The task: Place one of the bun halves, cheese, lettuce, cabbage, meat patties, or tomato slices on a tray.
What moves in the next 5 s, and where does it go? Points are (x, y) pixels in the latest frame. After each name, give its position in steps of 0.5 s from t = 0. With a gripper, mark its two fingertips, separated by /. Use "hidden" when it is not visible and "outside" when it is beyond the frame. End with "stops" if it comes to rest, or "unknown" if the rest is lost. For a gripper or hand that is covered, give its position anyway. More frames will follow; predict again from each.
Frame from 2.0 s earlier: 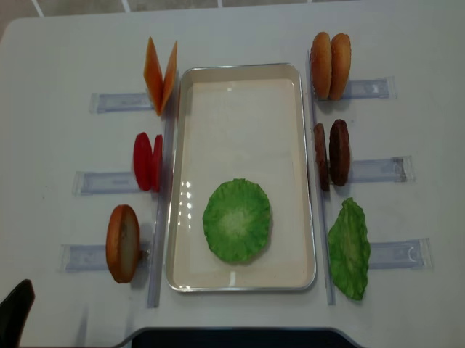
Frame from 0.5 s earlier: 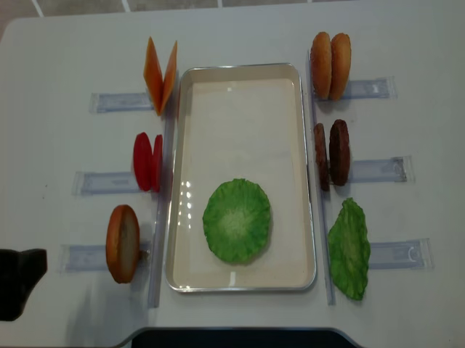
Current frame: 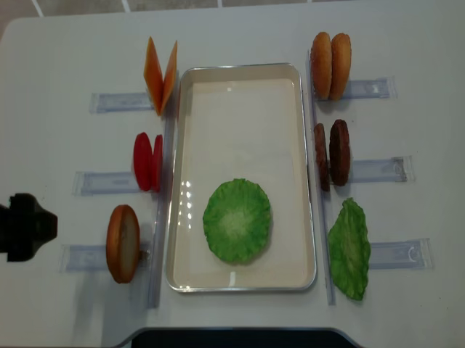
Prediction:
black robot gripper: (6, 223)/(56, 219) (11, 165)/(64, 160) (26, 119)/(77, 114) (45, 104)/(93, 101) (69, 104)/(116, 103) (103, 120)/(150, 120) (133, 134)/(179, 136) (138, 144)/(182, 146) (142, 153)/(186, 156) (146, 162)/(188, 165) (148, 162)/(177, 165)

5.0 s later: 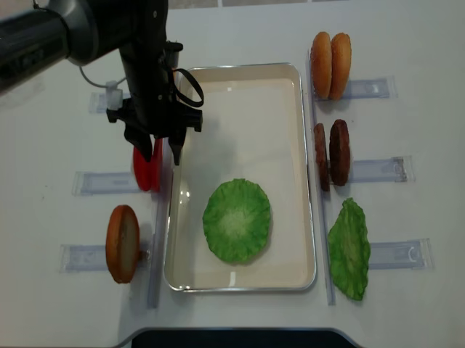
red tomato slice: (158, 163) (158, 164) (158, 165) (158, 161) (158, 150) (157, 141) (157, 129) (173, 132) (199, 150) (222, 190) (241, 200)
black robot gripper: (148, 162)/(177, 165) (157, 162)/(168, 164) (155, 162)/(164, 164) (155, 158)/(164, 159) (153, 147)/(162, 149) (148, 139)/(157, 140) (145, 130)/(155, 129) (161, 134)/(171, 133) (187, 153)/(196, 151) (209, 195)/(218, 192) (227, 205)/(237, 202)

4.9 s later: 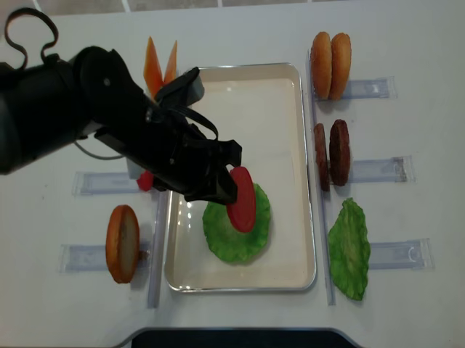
red tomato slice: (240, 199) (244, 202) (245, 205) (246, 209) (247, 212) (242, 216) stops
black robot gripper: (227, 204)/(236, 202) (231, 207)/(240, 204) (231, 211)/(241, 207) (230, 216)/(243, 211) (228, 221)/(244, 215) (210, 215)/(233, 210) (178, 210)/(209, 207) (138, 201)/(179, 205) (119, 184)/(163, 188) (107, 173)/(151, 179) (101, 168)/(146, 172)

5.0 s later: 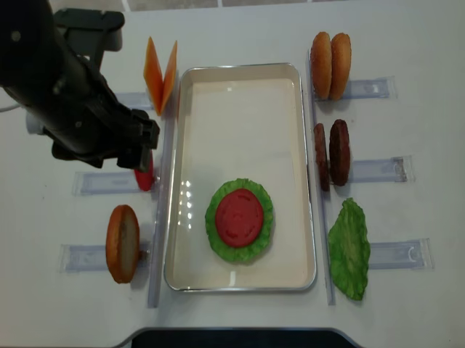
black robot gripper: (100, 167)/(145, 172) (66, 160)/(111, 161) (31, 152)/(78, 150) (14, 162)/(55, 159) (7, 184)/(40, 180) (1, 206)/(25, 202) (0, 241)/(18, 237) (0, 278)/(14, 274) (0, 287)/(24, 282) (0, 285)/(25, 280) (0, 284)/(27, 279)

